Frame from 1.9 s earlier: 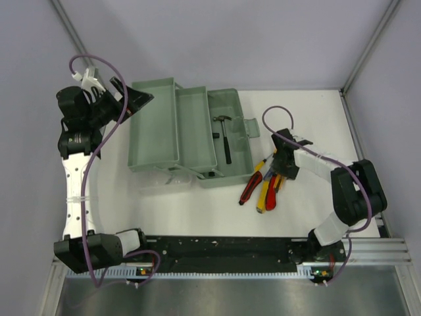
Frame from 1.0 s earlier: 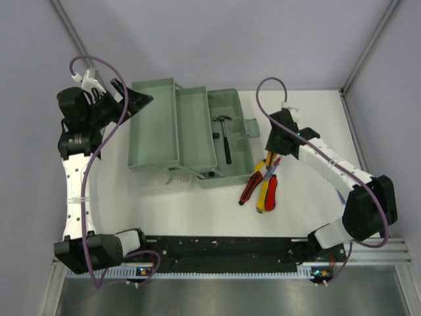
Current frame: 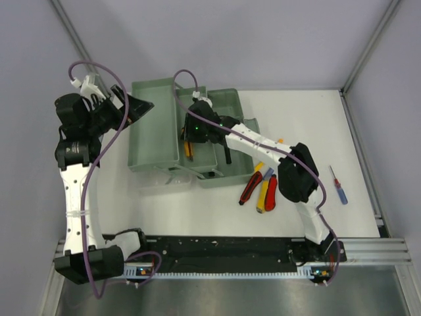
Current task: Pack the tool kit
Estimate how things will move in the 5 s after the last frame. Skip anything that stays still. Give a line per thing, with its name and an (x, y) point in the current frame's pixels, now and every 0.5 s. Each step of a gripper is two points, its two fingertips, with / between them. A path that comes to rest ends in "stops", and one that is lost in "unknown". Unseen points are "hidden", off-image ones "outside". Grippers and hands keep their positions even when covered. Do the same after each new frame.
red utility knife: (271, 193) (271, 193) (271, 193) (271, 193) (271, 193) (273, 194) (275, 192) (256, 169) (219, 132) (195, 115) (191, 115)
robot's left gripper: (138, 113)/(152, 104) (138, 114)/(152, 105) (167, 113)/(183, 112) (189, 119)/(205, 122) (185, 113)/(203, 117) (183, 113)/(202, 116) (181, 110)/(200, 113) (167, 107)/(189, 107) (138, 103)/(164, 99) (136, 108)/(161, 103) (135, 112)/(161, 107)
robot's right gripper: (182, 138)/(188, 139) (184, 135)/(191, 135) (232, 116)/(246, 118) (269, 179)/(285, 182) (266, 190)/(280, 192) (270, 191)/(285, 194) (274, 191)/(278, 191) (264, 144)/(269, 145) (206, 108)/(212, 108) (189, 111)/(194, 111) (184, 111)/(191, 111)

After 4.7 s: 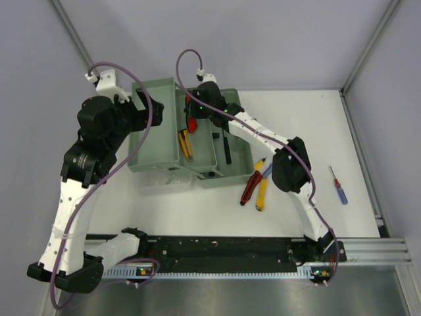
yellow utility knife: (262, 194) (262, 194) (262, 194) (262, 194) (262, 194) (264, 193) (270, 189) (249, 156) (217, 137) (199, 141) (197, 146)
robot's right gripper: (186, 111)/(191, 111) (183, 111)/(191, 111) (199, 99)/(210, 98) (252, 162)/(272, 160) (258, 189)/(275, 188) (258, 193)/(271, 193) (268, 190)/(272, 190) (256, 147)/(261, 147) (204, 129)/(208, 128) (193, 143)/(197, 142) (189, 146)/(197, 144)

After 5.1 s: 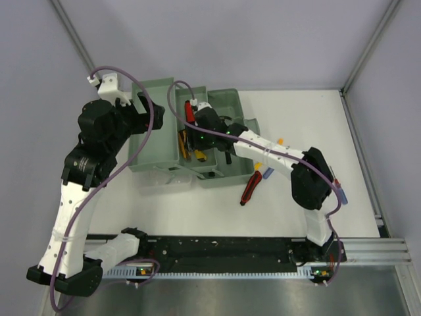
red and black utility knife: (251, 188) (251, 188) (251, 188) (251, 187) (251, 187) (254, 187) (256, 187) (259, 187) hidden (264, 168) (239, 132)
robot's right gripper: (187, 146)/(198, 143) (216, 128)/(232, 126) (253, 180)/(276, 178) (245, 188)/(266, 185) (247, 186)/(269, 186) (259, 185)/(280, 189) (249, 185)/(270, 185) (253, 188)/(273, 190) (264, 189)/(275, 191) (264, 180)/(270, 180) (241, 135)/(247, 135)

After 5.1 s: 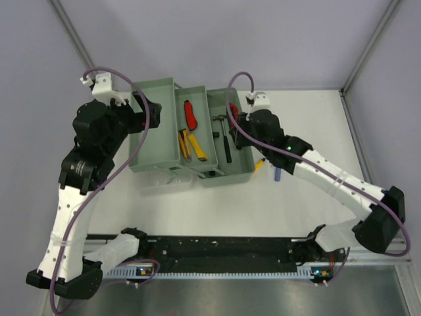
red and black utility knife: (235, 126) (204, 119) (201, 122) stops
robot's left gripper: (133, 109)/(159, 105) (132, 110)/(158, 106) (131, 111)/(157, 107) (130, 112)/(156, 108) (130, 112)/(156, 107) (131, 112)/(157, 107) (131, 112)/(157, 107) (131, 112)/(157, 107) (131, 112)/(156, 108) (133, 112)/(158, 108) (161, 108)/(182, 115)
robot's right gripper: (233, 130)/(239, 130) (200, 122)/(206, 122) (200, 127)/(206, 127) (196, 120)/(206, 119) (199, 121)/(205, 120) (198, 123)/(201, 123) (198, 121)/(200, 120) (196, 120)/(201, 120) (197, 113)/(205, 113) (231, 109)/(241, 109) (280, 149)/(290, 150)

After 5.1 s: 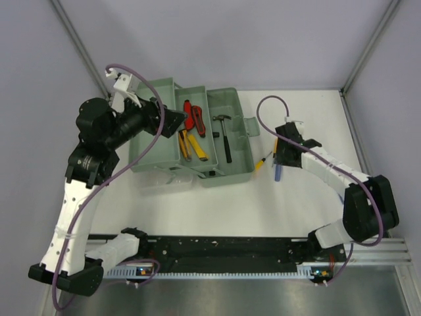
blue and red screwdriver: (279, 164) (279, 162) (276, 147) (247, 111) (215, 111) (210, 112) (184, 115) (160, 123) (166, 130) (173, 131) (173, 131)
robot's left gripper: (167, 106)/(187, 113) (168, 104)/(188, 110) (174, 108)/(194, 110) (195, 108)/(206, 110) (210, 111)/(217, 114) (214, 113)/(215, 113) (183, 107)/(185, 107) (160, 126)/(163, 125) (163, 131)/(168, 130) (159, 126)/(169, 123) (155, 114)/(168, 110)
robot's right gripper: (281, 161)/(291, 162) (278, 169)/(281, 169) (277, 151)/(280, 151) (242, 119)/(244, 119) (214, 125)/(214, 124) (208, 126)/(209, 125) (224, 118)/(234, 117) (266, 136)/(278, 141) (272, 156)/(279, 159) (274, 155)/(279, 157) (275, 154)/(276, 154)

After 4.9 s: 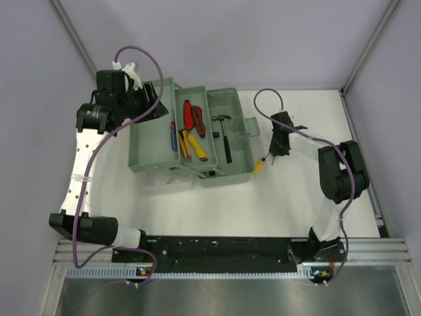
orange-handled screwdriver: (275, 151) (260, 137) (220, 114) (205, 108) (199, 110) (189, 117) (161, 117) (147, 135) stops
robot's left gripper: (155, 114)/(167, 111) (164, 109)/(177, 105) (188, 108)/(198, 107) (194, 107)/(201, 108) (190, 103)/(197, 106) (196, 104)/(198, 104) (162, 98)/(165, 97) (146, 122)/(150, 122) (138, 125)/(149, 124) (139, 116)/(155, 114) (144, 107)/(161, 105)
robot's right gripper: (275, 154)/(275, 154) (269, 128)/(269, 128) (222, 117)/(222, 117) (203, 118)/(203, 118) (203, 117)/(203, 117) (194, 127)/(194, 127) (215, 119)/(224, 120) (272, 149)/(281, 154) (265, 160)/(271, 163) (261, 161)/(266, 163) (266, 156)/(266, 156)

